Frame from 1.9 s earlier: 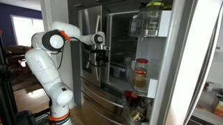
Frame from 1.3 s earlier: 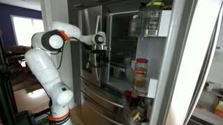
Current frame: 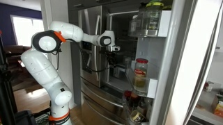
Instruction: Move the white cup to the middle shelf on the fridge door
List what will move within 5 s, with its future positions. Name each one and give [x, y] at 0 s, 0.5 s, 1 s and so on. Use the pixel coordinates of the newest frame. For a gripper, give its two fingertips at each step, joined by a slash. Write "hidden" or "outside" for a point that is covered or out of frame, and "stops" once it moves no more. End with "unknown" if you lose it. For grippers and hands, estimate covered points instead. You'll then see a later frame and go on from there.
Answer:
gripper: [115, 67]/[110, 65] [120, 62]/[116, 59] [126, 58]/[122, 56] [126, 58]/[122, 55] [129, 59]/[126, 56] [130, 58]/[127, 56] [130, 58]/[127, 56] [130, 59]/[126, 56] [132, 59]/[127, 57] stops

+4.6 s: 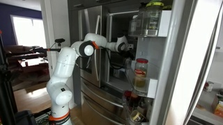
white patterned paper cup: [128, 62] [128, 63] [128, 64] [129, 65] [127, 63] [123, 61] [121, 60] [122, 58] [123, 56] [123, 52] [124, 49]
gripper: [133, 60]/[129, 58] [132, 61]/[128, 58] [131, 62]/[129, 60] [129, 63]/[129, 62] [128, 62]/[128, 62] [125, 59]/[125, 59] [122, 58]/[122, 58] [121, 58]/[121, 57] [124, 54]/[124, 54] [122, 50]/[122, 50] [122, 47]/[122, 47]

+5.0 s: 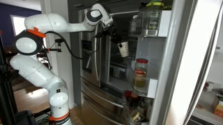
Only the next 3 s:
white patterned paper cup: [124, 49] [127, 52] [130, 55] [132, 58] [134, 65] [135, 68] [136, 68]
gripper: [122, 47]/[122, 47] [124, 47]/[125, 47] [129, 51]/[129, 50] [130, 55]/[131, 55] [131, 59]/[132, 58] [129, 61]/[132, 58] [125, 56]/[128, 53]

